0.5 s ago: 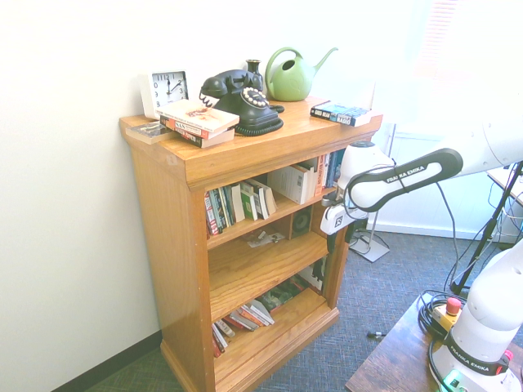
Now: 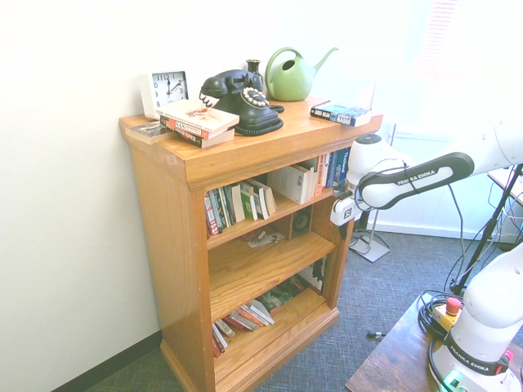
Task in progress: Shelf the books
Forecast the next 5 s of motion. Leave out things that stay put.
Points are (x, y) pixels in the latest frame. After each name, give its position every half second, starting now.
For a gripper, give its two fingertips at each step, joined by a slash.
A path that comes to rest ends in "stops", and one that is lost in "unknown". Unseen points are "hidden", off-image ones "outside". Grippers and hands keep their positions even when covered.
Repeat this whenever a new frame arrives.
robot gripper: (342, 238)/(361, 228) (352, 188)/(364, 170) (362, 138)/(367, 112) (345, 134)/(347, 108) (339, 131)/(342, 106) (340, 127)/(342, 104) (341, 127)/(343, 104) (341, 123)/(342, 105) (342, 122)/(343, 107) (343, 120)/(344, 108) (346, 117)/(349, 108)

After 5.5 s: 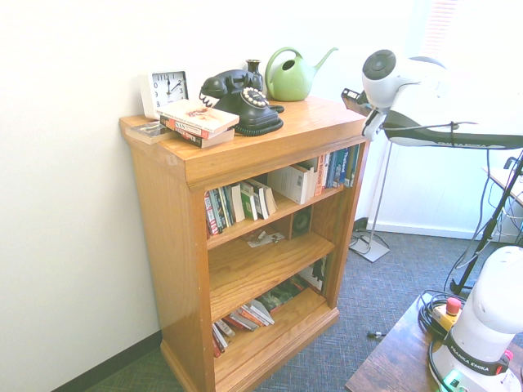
blue paperback book: (360, 103) (347, 139) (325, 176) (307, 204) (296, 197) (285, 191) (278, 189) (273, 188) (269, 187) stops
robot gripper: (362, 109)/(367, 100) (349, 143)/(355, 137) (327, 180)/(333, 175) (309, 208)/(314, 204) (297, 202)/(302, 197) (286, 196)/(291, 191) (278, 195)/(284, 190) (272, 194)/(278, 189) (267, 192)/(273, 187) (263, 194)/(277, 184) (266, 196)/(282, 182)

